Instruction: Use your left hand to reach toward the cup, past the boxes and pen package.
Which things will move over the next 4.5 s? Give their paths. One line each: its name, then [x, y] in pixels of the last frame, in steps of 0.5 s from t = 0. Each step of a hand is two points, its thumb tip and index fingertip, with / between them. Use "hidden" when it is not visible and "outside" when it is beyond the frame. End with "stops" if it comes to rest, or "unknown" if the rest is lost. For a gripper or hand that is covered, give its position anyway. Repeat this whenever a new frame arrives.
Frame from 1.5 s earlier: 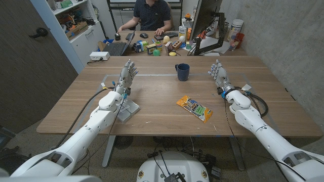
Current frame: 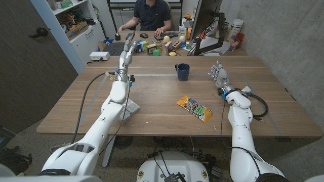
left robot hand: [136, 42]/[134, 33] [154, 34]/[149, 19] [172, 25]/[164, 5] [183, 27]/[179, 4] [188, 37]/[191, 15] [191, 50]/[196, 33] [191, 61]/[195, 47] [190, 66]/[195, 53] [190, 70]/[194, 56] [189, 73]/[194, 60]
right robot hand: [218, 61]/[213, 66] [220, 63]/[215, 67] [222, 64]/[216, 69] [224, 65]/[219, 70] stops

